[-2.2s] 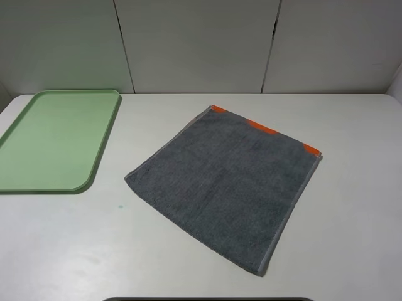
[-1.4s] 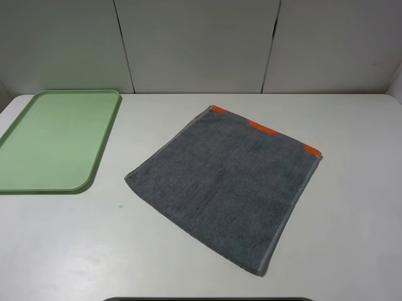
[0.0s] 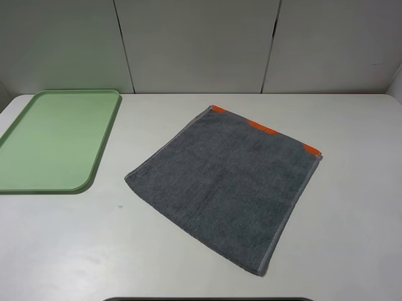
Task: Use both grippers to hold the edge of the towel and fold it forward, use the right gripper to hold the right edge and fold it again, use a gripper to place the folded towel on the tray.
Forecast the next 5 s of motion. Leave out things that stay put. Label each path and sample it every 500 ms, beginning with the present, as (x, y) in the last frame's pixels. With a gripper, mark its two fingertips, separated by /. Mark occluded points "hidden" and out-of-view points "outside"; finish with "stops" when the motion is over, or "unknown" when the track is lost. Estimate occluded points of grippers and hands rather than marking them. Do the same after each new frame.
left gripper: outside outside outside (68, 181)/(62, 128) (104, 176)/(101, 131) (130, 174)/(130, 135) (137, 183)/(140, 146) (137, 193)/(146, 159) (136, 207)/(151, 171) (129, 208)/(149, 175) (123, 207)/(149, 176)
right gripper: outside outside outside (345, 203)/(340, 190) (333, 209)/(327, 196) (327, 208)/(321, 194) (315, 209)/(308, 196) (293, 228)/(286, 211) (274, 252)/(268, 224) (260, 262)/(259, 230) (256, 264)/(259, 232)

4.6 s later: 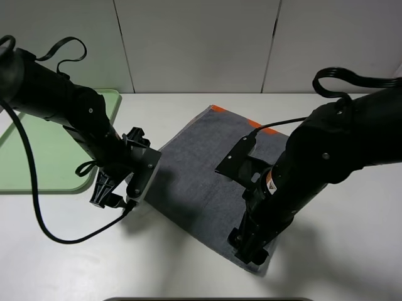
left gripper: (128, 208)/(148, 174) (123, 207)/(149, 176) (121, 206)/(151, 176) (115, 200)/(147, 171) (115, 200)/(148, 171) (116, 201)/(149, 171) (116, 201)/(150, 171) (118, 202)/(150, 172) (123, 203)/(145, 180) (132, 201)/(138, 195) (136, 199)/(139, 196)
right gripper: (259, 262)/(258, 230) (256, 265)/(259, 233) (254, 268)/(261, 236) (255, 273)/(262, 240) (254, 274)/(261, 242) (253, 276)/(259, 243) (254, 281)/(260, 247) (257, 286)/(262, 253) (258, 276)/(259, 260) (255, 264)/(256, 259) (250, 245)/(252, 241)

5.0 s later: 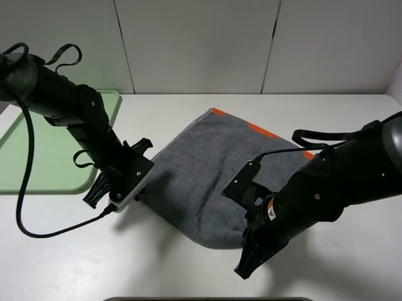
left gripper: (136, 199)/(139, 196) (138, 198)/(140, 194) (139, 196)/(141, 193) (135, 191)/(138, 188) (128, 180)/(131, 176) (121, 174)/(124, 169) (115, 169)/(118, 163) (113, 164)/(117, 158) (123, 154)/(127, 149) (142, 141)/(145, 137) (160, 132)/(163, 129)
right gripper: (250, 245)/(252, 241) (253, 250)/(255, 246) (256, 255)/(258, 251) (261, 253)/(263, 249) (258, 243)/(259, 239) (260, 238)/(262, 234) (263, 237)/(265, 233) (264, 238)/(266, 233) (263, 230)/(265, 225) (262, 220)/(264, 215) (267, 212)/(269, 207)

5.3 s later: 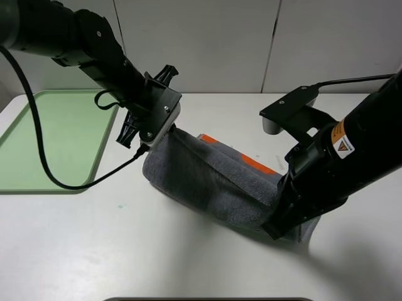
gray towel with orange trim: (227, 187) (232, 186) (236, 188) (239, 188) (240, 187) (242, 186) (244, 187) stops
left gripper: (171, 130)/(175, 127) (185, 132)/(189, 128) (187, 130)/(190, 127) (191, 130)/(194, 126) (195, 131)/(198, 127) (203, 134)/(206, 130) (208, 136)/(211, 132) (208, 136)/(211, 132) (206, 138)/(211, 131) (196, 152)/(213, 122) (193, 155)/(214, 119)
right gripper: (276, 209)/(278, 204) (280, 209)/(282, 204) (285, 208)/(287, 204) (289, 204)/(291, 200) (293, 198)/(296, 194) (301, 192)/(303, 187) (303, 194)/(305, 189) (301, 198)/(304, 194) (300, 200)/(306, 191) (291, 211)/(315, 177) (291, 211)/(315, 177)

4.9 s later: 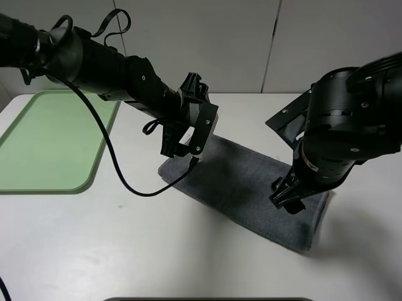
left gripper: (193, 155)/(214, 119) (193, 149)/(212, 112) (190, 127)/(203, 84) (174, 130)/(183, 75) (143, 140)/(138, 83) (104, 153)/(78, 100) (44, 173)/(1, 120) outside outside outside outside
right gripper: (291, 211)/(315, 177) (293, 211)/(317, 177) (298, 204)/(321, 169) (307, 190)/(325, 153) (306, 184)/(323, 147) (297, 182)/(318, 147) (288, 180)/(311, 147) (281, 178)/(305, 146) (280, 178)/(305, 146) (270, 182)/(305, 159) (279, 182)/(334, 176)

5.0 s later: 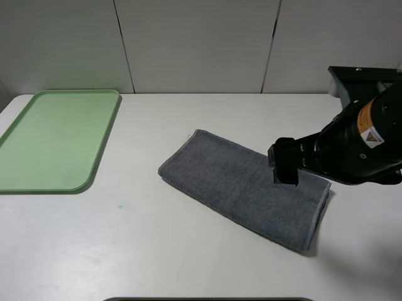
gray towel with orange trim: (245, 189) (245, 189) (245, 189) (245, 189) (245, 189) (244, 187) (242, 183) (246, 178) (262, 166) (278, 148) (272, 132)
right gripper: (278, 182)/(333, 175) (283, 181)/(342, 187) (285, 187)/(342, 196) (287, 196)/(342, 206) (282, 205)/(333, 214) (282, 208)/(321, 215) (287, 204)/(300, 207) (292, 192)/(299, 193) (306, 165)/(312, 165) (311, 132)/(317, 130) (295, 109)/(301, 107)

